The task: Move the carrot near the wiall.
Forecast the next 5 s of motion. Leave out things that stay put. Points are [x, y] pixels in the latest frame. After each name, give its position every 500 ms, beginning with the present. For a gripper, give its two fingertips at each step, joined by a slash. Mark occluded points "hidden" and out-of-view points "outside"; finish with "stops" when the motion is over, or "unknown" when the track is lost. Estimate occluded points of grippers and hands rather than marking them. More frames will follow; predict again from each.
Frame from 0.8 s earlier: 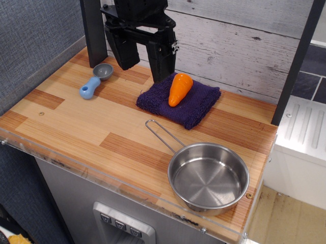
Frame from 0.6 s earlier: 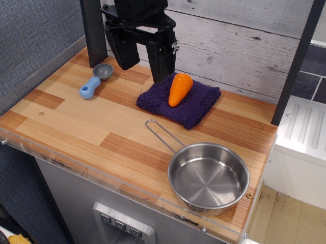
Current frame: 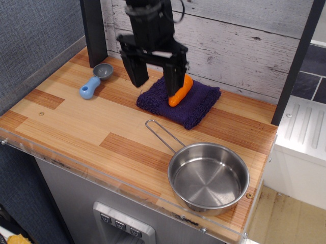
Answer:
orange toy carrot: [180, 89] [180, 89] [179, 89] [178, 88] [155, 70] [84, 78] [48, 93] [36, 104] [48, 108] [50, 109] [47, 107]
black robot gripper: [141, 84]/[174, 94] [152, 90]/[181, 100] [158, 93]/[182, 100] [165, 96]/[184, 100] [141, 76]/[160, 80] [67, 80]/[85, 86] [32, 96]/[48, 102] [17, 104]/[35, 110] [20, 87]/[43, 97] [21, 67]/[50, 77] [21, 53]/[55, 62]

